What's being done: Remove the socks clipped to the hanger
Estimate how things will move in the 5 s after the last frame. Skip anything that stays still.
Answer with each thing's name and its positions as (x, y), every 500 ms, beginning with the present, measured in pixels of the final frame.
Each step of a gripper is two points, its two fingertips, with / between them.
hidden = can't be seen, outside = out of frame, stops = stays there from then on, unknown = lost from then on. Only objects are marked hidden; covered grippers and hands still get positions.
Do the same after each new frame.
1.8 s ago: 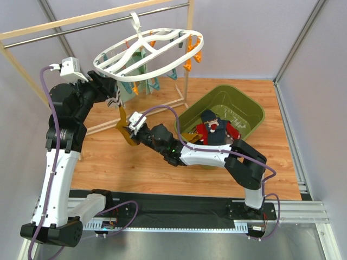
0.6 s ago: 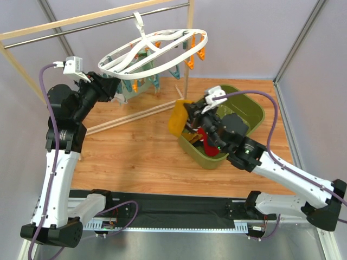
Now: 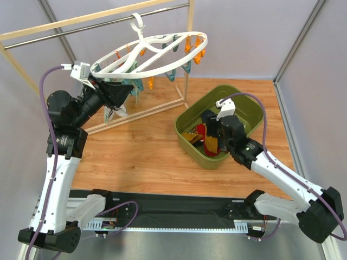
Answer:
mustard yellow sock: (213, 139) (219, 132) stops
white sock with black stripes: (120, 108) hidden hidden hidden (120, 102) (119, 102) (117, 96) (118, 97) (125, 97) (121, 103) (116, 109)
white sock with black stripes: (111, 109) hidden hidden hidden (114, 101) (113, 101) (110, 94) (112, 95) (117, 96) (113, 102) (108, 109)
white round clip hanger: (149, 55) (147, 56) (150, 54) (152, 53) (150, 55) (151, 54) (149, 55) (150, 54) (145, 50) (138, 52) (132, 55)
robot's left gripper: (126, 83)/(132, 86) (130, 96)/(137, 101) (132, 89)/(139, 94) (139, 85)/(144, 90) (108, 81)/(121, 84) (92, 82)/(107, 81) (79, 89)/(94, 86) (79, 93)/(94, 91) (80, 97)/(95, 94) (82, 96)/(97, 94) (96, 94)/(110, 95)
robot's right gripper: (207, 123)/(219, 121) (159, 132)/(171, 119) (121, 120)/(133, 105) (127, 113)/(140, 101) (139, 110)/(153, 100) (183, 87)/(197, 85) (176, 56)/(191, 62) (180, 57)/(187, 62) (177, 61)/(178, 62) (168, 61)/(168, 63) (174, 51)/(180, 60)

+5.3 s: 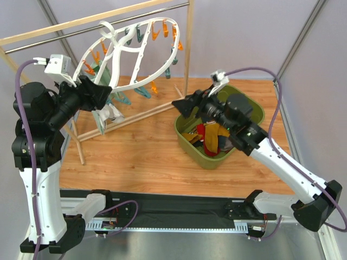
white sock with black stripes: (113, 113) (106, 113) hidden (99, 114) (100, 115) (104, 117) (108, 119) (111, 119) (111, 119) (108, 121) (106, 122)
white sock with black stripes: (105, 113) hidden hidden hidden (95, 110) (96, 112) (100, 114) (101, 116) (100, 116) (99, 114) (97, 113)
robot's left gripper: (97, 86)/(110, 87) (91, 99)/(105, 99) (97, 102)/(110, 102) (96, 102)/(109, 101) (76, 103)/(91, 101) (77, 111)/(88, 107) (89, 100)/(98, 97) (95, 97)/(105, 95) (96, 99)/(107, 97) (90, 101)/(101, 97) (88, 99)/(99, 94)
robot's right gripper: (173, 101)/(185, 96) (127, 131)/(137, 115) (96, 123)/(109, 106) (101, 114)/(101, 113) (105, 119)/(105, 119) (115, 121)/(115, 121) (118, 124)/(118, 124) (119, 124)/(119, 124) (119, 125)/(119, 125) (117, 125)/(117, 125) (115, 126)/(115, 126)

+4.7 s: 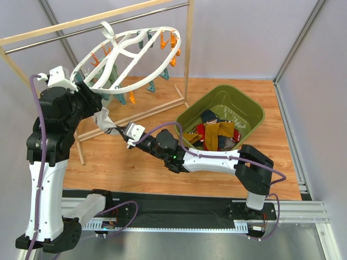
white sock with black stripes: (106, 122) (106, 122) (105, 120) (105, 119) (107, 118) (110, 117) (112, 117) (114, 118) stops
robot's left gripper: (89, 101)/(100, 96) (88, 97)/(98, 92) (90, 95)/(98, 92) (92, 93)/(96, 91) (88, 97)/(101, 93) (90, 98)/(103, 96) (91, 98)/(102, 97) (91, 96)/(100, 95) (92, 93)/(101, 93) (95, 92)/(105, 93) (97, 94)/(106, 94)
robot's right gripper: (115, 126)/(115, 126) (115, 126)/(115, 126) (115, 127)/(115, 126) (115, 126)/(115, 126) (116, 126)/(116, 125) (120, 123)/(120, 123) (123, 123)/(123, 123) stops

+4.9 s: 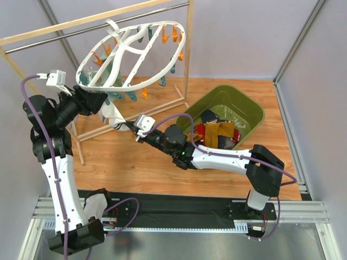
white sock with black stripes: (114, 116) (114, 116) (118, 119) (123, 125) (138, 131) (186, 129) (215, 127) stops
robot's left gripper: (98, 94)/(107, 94) (97, 93)/(106, 94) (98, 91)/(106, 92) (103, 91)/(103, 91) (103, 91)/(103, 91) (100, 95)/(108, 96) (103, 97)/(110, 98) (90, 94)/(99, 93) (104, 96)/(111, 95) (110, 94)/(115, 96) (119, 94)/(124, 96)
robot's right gripper: (124, 121)/(124, 121) (124, 121)/(124, 121) (124, 121)/(124, 121) (124, 121)/(124, 121) (136, 126)/(136, 126) (204, 118)/(204, 118) (196, 126)/(211, 121) (125, 132)/(139, 118) (98, 125)/(112, 110) (100, 128)/(114, 114) (100, 130)/(113, 114)

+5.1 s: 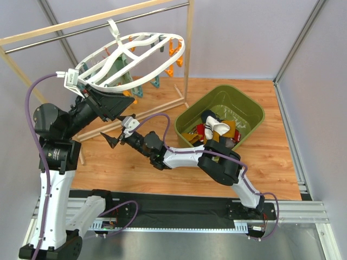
white sock with black stripes: hidden hidden (107, 114) (110, 118) (106, 116) (105, 118) (113, 124) (123, 127) (126, 128) (130, 126) (131, 125)
white round clip hanger: (130, 61) (131, 58) (133, 54) (135, 52) (131, 58) (131, 57) (133, 56) stops
robot's left gripper: (129, 95)/(133, 97) (118, 101)/(126, 103) (94, 113)/(105, 111) (93, 112)/(103, 109) (89, 106)/(99, 102) (93, 102)/(103, 98) (91, 105)/(104, 105) (105, 102)/(112, 103) (109, 106)/(116, 109) (114, 115)/(120, 117) (118, 116)/(122, 118)
robot's right gripper: (102, 131)/(115, 116) (95, 122)/(110, 107) (99, 112)/(101, 111) (107, 117)/(107, 117) (103, 119)/(104, 119) (103, 120)/(103, 120) (109, 124)/(109, 124) (116, 131)/(116, 131) (118, 132)/(118, 132) (123, 131)/(124, 131) (124, 134)/(125, 132)

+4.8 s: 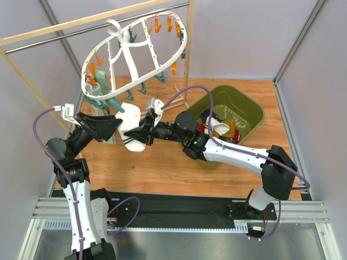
white sock with black stripes: (131, 127) (131, 120) (128, 115) (126, 116) (127, 118) (129, 120) (129, 120) (127, 122) (126, 123) (128, 120) (128, 118)
robot's left gripper: (115, 116)/(120, 118) (123, 117)/(124, 118) (123, 115)/(123, 115) (123, 113)/(123, 113) (123, 112)/(123, 112) (122, 111)/(122, 111) (122, 111)/(122, 111) (122, 110)/(122, 110) (128, 112)/(128, 112) (131, 113)/(131, 113) (126, 109)/(132, 113)
robot's right gripper: (124, 133)/(124, 132) (123, 136)/(125, 130) (127, 123)/(134, 108) (114, 121)/(117, 104) (112, 117)/(115, 99) (111, 115)/(115, 97) (108, 111)/(115, 92) (119, 124)/(125, 104) (122, 127)/(132, 109) (117, 134)/(129, 115) (126, 116)/(127, 116)

